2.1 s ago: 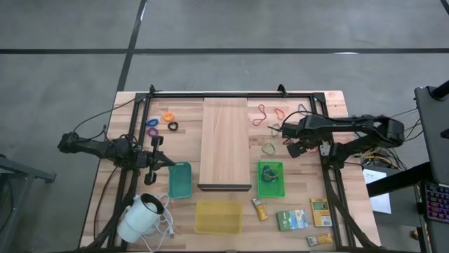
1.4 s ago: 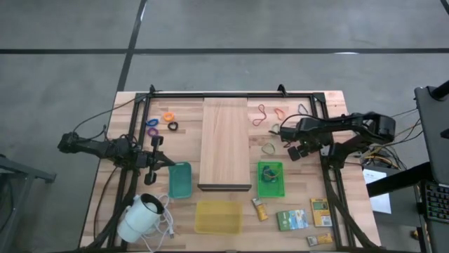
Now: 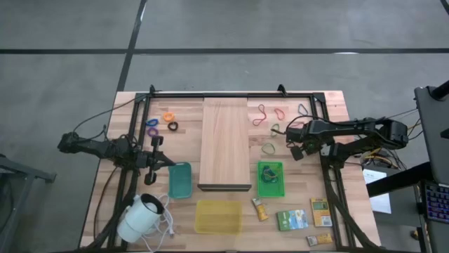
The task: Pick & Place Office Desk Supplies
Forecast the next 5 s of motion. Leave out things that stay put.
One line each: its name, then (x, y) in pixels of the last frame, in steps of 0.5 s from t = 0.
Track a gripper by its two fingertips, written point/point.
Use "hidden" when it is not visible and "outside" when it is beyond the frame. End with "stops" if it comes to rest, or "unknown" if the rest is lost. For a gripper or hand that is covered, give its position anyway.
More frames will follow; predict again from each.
robot's right gripper: (311, 151)/(311, 151) (309, 150)/(309, 150) (302, 143)/(302, 143) (291, 141)/(291, 141) (278, 149)/(278, 149) (272, 163)/(272, 163) (268, 182)/(268, 182) (268, 187)/(268, 187) (267, 188)/(268, 187) (264, 190)/(265, 185) (264, 185)/(266, 181)

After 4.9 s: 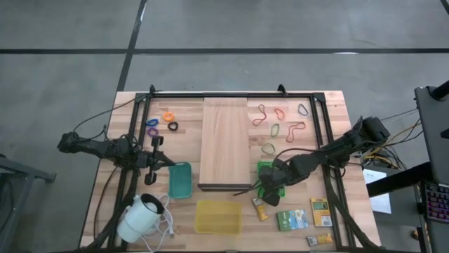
robot's right gripper: (264, 188)/(266, 183) (279, 167)/(281, 162) (290, 138)/(293, 135) (284, 137)/(288, 134) (286, 139)/(289, 136) (285, 140)/(289, 137) (285, 142)/(289, 139) (285, 142)/(287, 139) (286, 139)/(286, 139) (284, 137)/(284, 137) (281, 133)/(281, 133)

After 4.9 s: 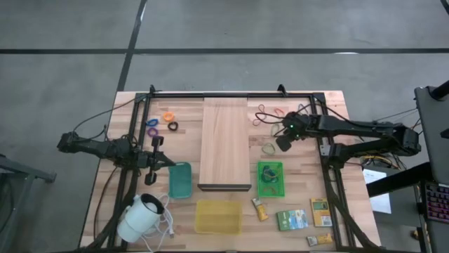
long red rubber band: hidden hidden hidden (272, 173) (270, 178) (269, 183) (270, 187) stops
robot's right gripper: (283, 133)/(283, 133) (275, 136)/(275, 136) (271, 145)/(271, 145) (276, 169)/(276, 169) (275, 180)/(275, 180) (276, 182)/(276, 182) (276, 184)/(276, 184) (275, 184)/(275, 180) (268, 173)/(269, 167) (274, 144)/(277, 138) (274, 128)/(277, 124)

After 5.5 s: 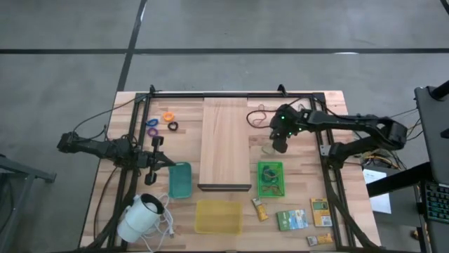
olive green rubber band: (269, 149) (269, 149) (269, 149) (269, 149) (269, 149) (269, 146) (269, 143) (268, 160) (267, 177) (267, 182) (268, 183)
robot's right gripper: (270, 139)/(271, 135) (266, 144)/(267, 139) (267, 145)/(267, 141) (267, 143)/(267, 142) (267, 143)/(267, 143) (266, 140)/(266, 140) (266, 136)/(266, 136) (267, 159)/(267, 159) (268, 176)/(268, 176) (269, 179)/(269, 179) (268, 180)/(268, 177)

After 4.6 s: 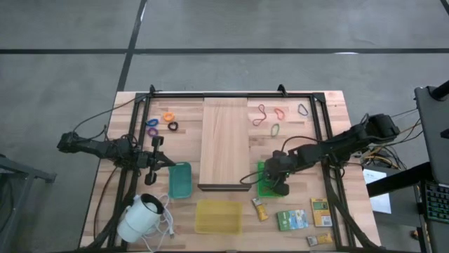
robot's right gripper: (269, 179)/(269, 179) (267, 181)/(267, 177) (266, 183)/(266, 178) (265, 165)/(266, 160) (268, 138)/(270, 134) (272, 130)/(275, 127) (269, 135)/(272, 131) (268, 132)/(271, 130) (270, 134)/(273, 131) (271, 134)/(271, 134) (269, 132)/(269, 132)

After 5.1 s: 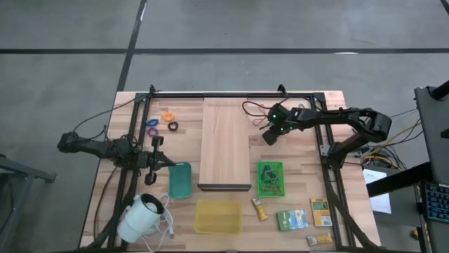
green rubber band: hidden hidden hidden (270, 157) (269, 174) (265, 178) stops
robot's right gripper: (270, 132)/(270, 132) (269, 133)/(269, 133) (270, 137)/(270, 137) (273, 162)/(273, 162) (275, 177)/(275, 177) (275, 182)/(275, 182) (273, 182)/(273, 182) (271, 184)/(271, 180) (270, 186)/(270, 179) (268, 160)/(270, 154) (269, 131)/(272, 125)

